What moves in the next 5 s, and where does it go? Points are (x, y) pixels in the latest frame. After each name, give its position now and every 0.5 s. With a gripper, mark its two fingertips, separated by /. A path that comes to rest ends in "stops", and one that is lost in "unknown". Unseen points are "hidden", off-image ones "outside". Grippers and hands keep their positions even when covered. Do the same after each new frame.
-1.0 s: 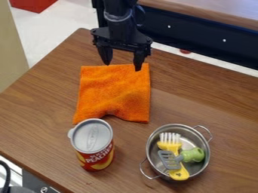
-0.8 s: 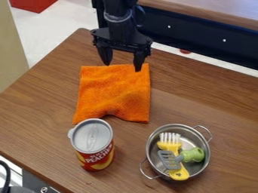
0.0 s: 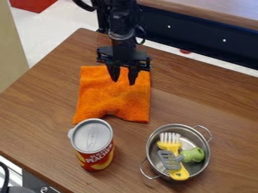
orange cloth: (114, 92) (114, 92) (114, 92) (117, 90) (131, 93) (152, 96) (166, 98) (169, 99) stops
black robot gripper: (115, 82)/(131, 85) (117, 91)/(123, 92) (114, 96)/(118, 96) (117, 95)/(121, 95) (131, 97)/(135, 97) (154, 100)/(158, 101) (168, 103)/(172, 104) (170, 106)/(174, 106) (163, 98)/(172, 99) (144, 80)/(164, 83) (126, 62)/(157, 67)

